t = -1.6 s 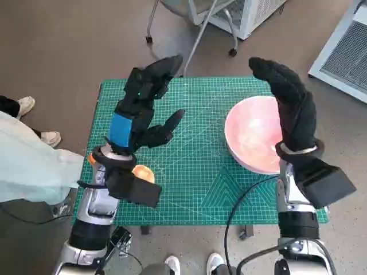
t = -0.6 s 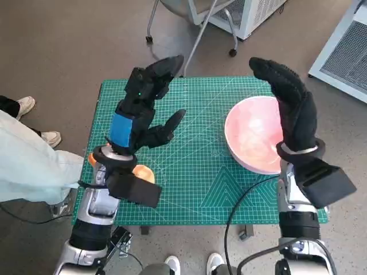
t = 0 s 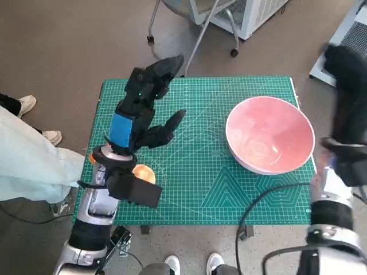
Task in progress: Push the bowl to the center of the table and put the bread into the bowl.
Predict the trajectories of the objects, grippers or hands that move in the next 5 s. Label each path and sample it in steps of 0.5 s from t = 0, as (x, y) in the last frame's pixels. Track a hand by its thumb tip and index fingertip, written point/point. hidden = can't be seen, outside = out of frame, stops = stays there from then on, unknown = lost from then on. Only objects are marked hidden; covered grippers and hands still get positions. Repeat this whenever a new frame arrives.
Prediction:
pink bowl: (269, 135) (269, 135) (269, 135) (256, 136) (242, 137) (230, 136) (218, 135) (212, 134) (209, 134) stops
left robot hand: (184, 111)/(182, 57) (183, 112)/(181, 58) (183, 112)/(181, 58) (180, 113)/(176, 59) (176, 114)/(170, 61) (171, 116)/(163, 63) (160, 117)/(150, 65) (143, 119)/(132, 66) (120, 118)/(106, 64) (98, 130)/(86, 71) (94, 148)/(89, 93)
right robot hand: (364, 74)/(329, 48) (364, 87)/(334, 69) (365, 100)/(338, 89) (339, 107)/(314, 99) (321, 107)/(296, 100) (309, 101)/(283, 94) (302, 91)/(275, 84) (304, 78)/(276, 70) (309, 66)/(275, 53) (308, 78)/(254, 52) (295, 96)/(238, 65)

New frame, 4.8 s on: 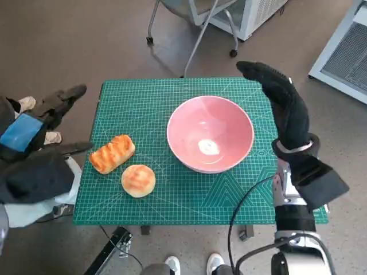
oblong striped bread: (111, 154) (111, 154) (111, 154) (111, 154) (112, 151) (115, 148) (117, 146) (124, 110) (167, 77) (205, 92) (209, 119)
left robot hand: (92, 146)/(85, 88) (97, 150)/(95, 101) (101, 155)/(105, 115) (106, 160)/(115, 129) (111, 164)/(118, 130) (118, 161)/(125, 130) (120, 159)/(134, 131) (128, 126)/(141, 92) (173, 98)/(183, 54) (208, 113)/(225, 75) (209, 131)/(231, 104)
right robot hand: (296, 95)/(239, 64) (294, 97)/(236, 65) (292, 100)/(234, 67) (290, 102)/(231, 68) (290, 102)/(233, 68) (291, 103)/(235, 69) (292, 103)/(236, 69) (294, 103)/(238, 69) (296, 103)/(239, 69) (302, 104)/(245, 69) (308, 104)/(251, 69)

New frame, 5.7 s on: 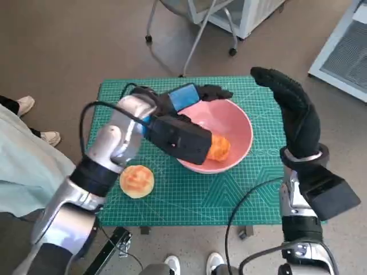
round bread bun: (138, 181) (138, 181) (138, 181) (138, 181) (138, 181) (138, 181) (139, 176) (132, 169) (137, 128) (173, 102) (200, 114)
left robot hand: (202, 131)/(232, 95) (181, 136)/(215, 93) (143, 163)/(181, 123) (126, 184)/(165, 146) (125, 192)/(161, 157) (128, 194)/(158, 168) (133, 190)/(162, 167) (126, 184)/(152, 164) (134, 147)/(159, 119) (168, 123)/(197, 96) (194, 132)/(225, 107)

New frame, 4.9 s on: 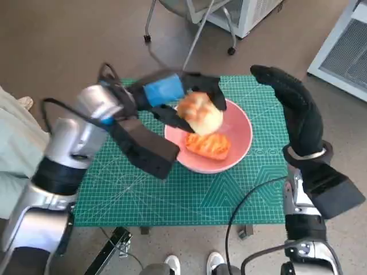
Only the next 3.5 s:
round bread bun: (200, 113) (202, 117) (187, 131) (188, 129) stops
left robot hand: (193, 131)/(224, 108) (197, 133)/(227, 101) (198, 134)/(229, 95) (200, 128)/(229, 84) (198, 118)/(220, 68) (189, 117)/(200, 63) (179, 115)/(180, 58) (173, 114)/(168, 54)
right robot hand: (314, 103)/(252, 68) (315, 103)/(255, 69) (315, 104)/(255, 70) (316, 102)/(256, 67) (320, 96)/(260, 60) (323, 88)/(264, 52) (326, 80)/(268, 44) (328, 76)/(271, 39)

